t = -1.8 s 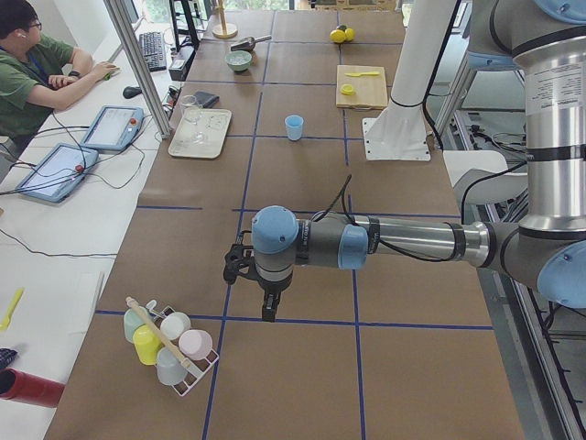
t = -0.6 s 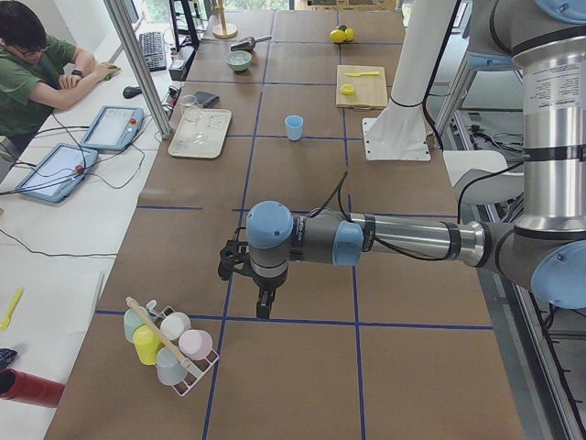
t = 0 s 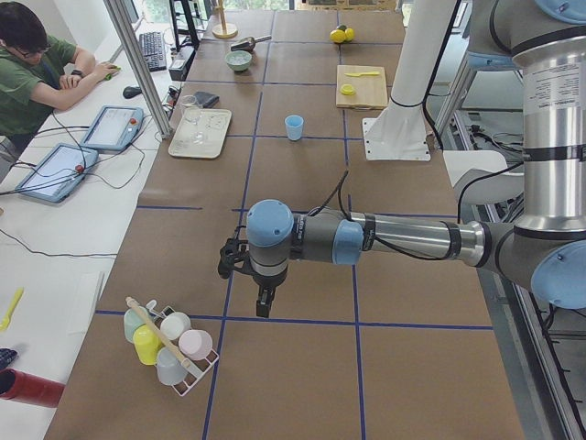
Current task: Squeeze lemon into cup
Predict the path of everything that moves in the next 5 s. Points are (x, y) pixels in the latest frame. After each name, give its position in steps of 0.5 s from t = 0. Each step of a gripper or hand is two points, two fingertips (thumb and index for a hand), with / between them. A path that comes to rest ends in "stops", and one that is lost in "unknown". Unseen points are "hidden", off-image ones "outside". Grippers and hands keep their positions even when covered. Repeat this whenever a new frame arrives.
hand on the right: (110, 65)/(119, 67) (110, 65)/(119, 67) (110, 65)/(119, 67) (110, 65)/(119, 67) (110, 65)/(119, 67) (110, 65)/(119, 67) (110, 65)/(119, 67) (110, 65)/(119, 68) (110, 65)/(119, 68) (102, 65)/(110, 70) (95, 66)/(101, 72)
robot's right gripper: (303, 2)/outside (298, 9)/(292, 2) (304, 41)/(300, 33) (322, 69)/(322, 60) (340, 84)/(340, 74) (344, 87)/(344, 77) (345, 93)/(345, 83) (347, 94)/(346, 84) (345, 93)/(344, 86) (344, 91)/(344, 85) (345, 85)/(344, 79)

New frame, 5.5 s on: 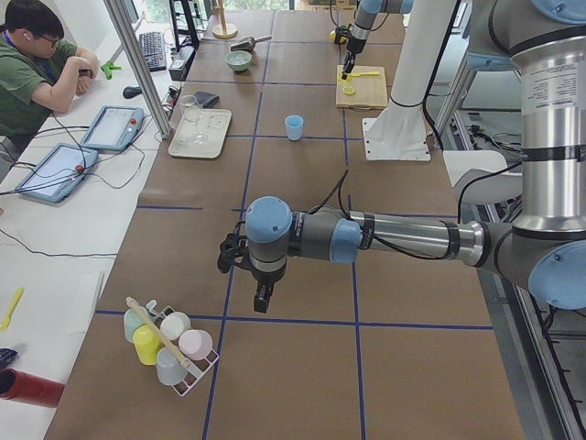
yellow lemon slice: (345, 78) (340, 82) (319, 88) (307, 99) (296, 112) hidden hidden hidden hidden hidden hidden
robot's left gripper: (264, 306)/(273, 274) (264, 307)/(273, 275) (265, 308)/(274, 276) (266, 310)/(275, 278) (267, 311)/(276, 278) (267, 311)/(276, 278) (267, 310)/(276, 278) (267, 310)/(276, 278) (265, 307)/(274, 275) (246, 291)/(259, 261) (217, 264)/(238, 238)
robot's right gripper: (342, 78)/(342, 73) (337, 82)/(337, 77) (315, 87)/(316, 82) (296, 100)/(297, 94) (290, 114)/(291, 108) (291, 114)/(291, 114) (291, 115)/(291, 114) (291, 118)/(292, 109) (284, 109)/(286, 95) (269, 72)/(268, 60) (266, 34)/(263, 23)

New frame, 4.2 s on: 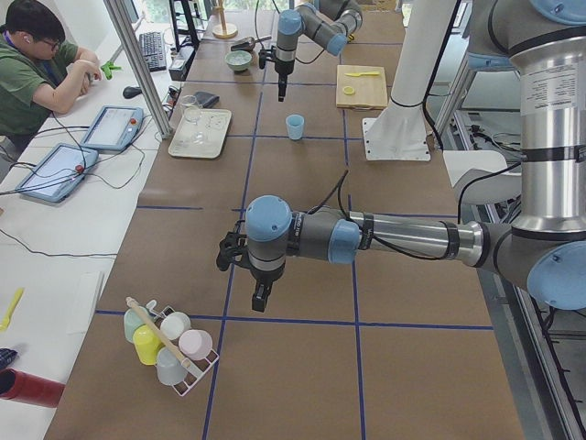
metal muddler with black tip: hidden hidden hidden (280, 222) (280, 222) (280, 222) (280, 222) (280, 222) (280, 222) (280, 221) (275, 203)
robot's left gripper: (262, 305)/(272, 273) (237, 283)/(252, 254) (209, 253)/(231, 229) (220, 220)/(242, 199) (235, 218)/(248, 197) (250, 225)/(255, 208) (258, 230)/(262, 216) (261, 230)/(266, 217) (262, 229)/(266, 217) (263, 224)/(265, 218) (261, 210)/(263, 204)
robot's right gripper: (279, 99)/(280, 86) (266, 59)/(264, 47) (271, 23)/(269, 13) (286, 2)/outside (294, 3)/outside stops

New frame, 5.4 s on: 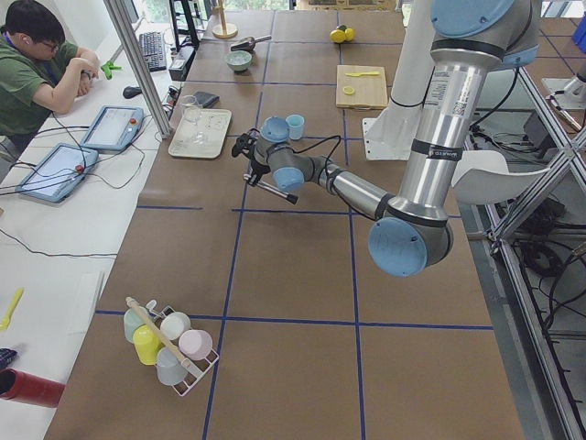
metal muddler with black tip: (271, 188) (257, 154) (262, 129) (270, 105) (278, 84) (284, 93) (288, 99) (290, 97) (291, 94) (289, 94) (281, 97)
hand (with wristwatch) on the left: (80, 82)/(78, 93) (80, 82)/(78, 93) (80, 82)/(78, 93) (80, 82)/(78, 93) (80, 82)/(78, 93) (80, 82)/(78, 93) (80, 82)/(78, 93) (75, 82)/(74, 92) (71, 81)/(70, 89) (68, 79)/(68, 87) (68, 75)/(70, 85)
hand on the right: (91, 66)/(97, 74) (91, 66)/(97, 74) (91, 65)/(98, 73) (91, 64)/(98, 72) (92, 63)/(99, 71) (92, 64)/(100, 72) (92, 65)/(99, 73) (95, 67)/(103, 74) (99, 69)/(107, 74) (103, 70)/(111, 75) (106, 71)/(115, 75)
robot's left gripper: (249, 176)/(253, 171) (239, 131)/(245, 127) (246, 99)/(252, 96) (261, 73)/(268, 71) (271, 71)/(278, 68) (276, 80)/(282, 77) (280, 88)/(286, 85) (283, 96)/(289, 93) (284, 91)/(290, 88) (278, 72)/(284, 69) (267, 71)/(273, 68)

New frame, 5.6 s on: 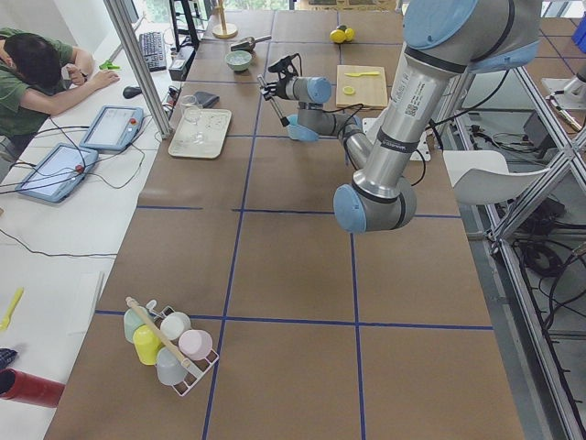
metal muddler with black tip: (273, 101) (271, 142) (271, 180) (277, 211) (277, 220) (276, 223) (276, 224) (276, 224) hidden hidden hidden
hand (with wristwatch) on the left: (68, 70)/(73, 82) (65, 70)/(70, 84) (63, 71)/(68, 85) (64, 73)/(68, 85) (63, 76)/(67, 87) stops
robot's left gripper: (258, 103)/(263, 100) (249, 138)/(253, 134) (254, 185)/(255, 180) (260, 217)/(260, 212) (259, 226)/(260, 221) (258, 227)/(260, 219) (247, 217)/(253, 200) (204, 235)/(222, 218) (224, 305)/(238, 275) (252, 325)/(262, 292) (260, 318)/(268, 285)

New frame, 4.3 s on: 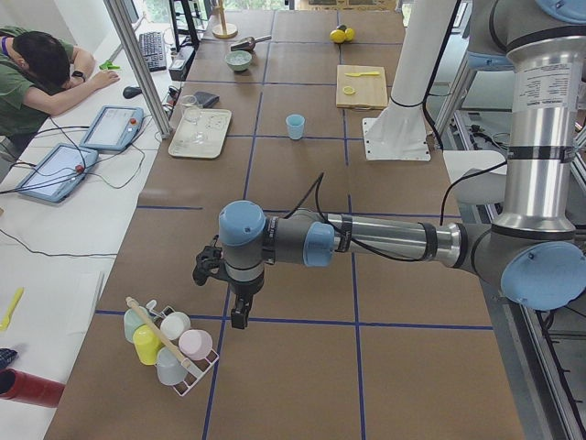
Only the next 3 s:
robot's left gripper: (242, 323)/(252, 291) (260, 320)/(268, 287) (259, 316)/(268, 283) (261, 317)/(270, 284) stops

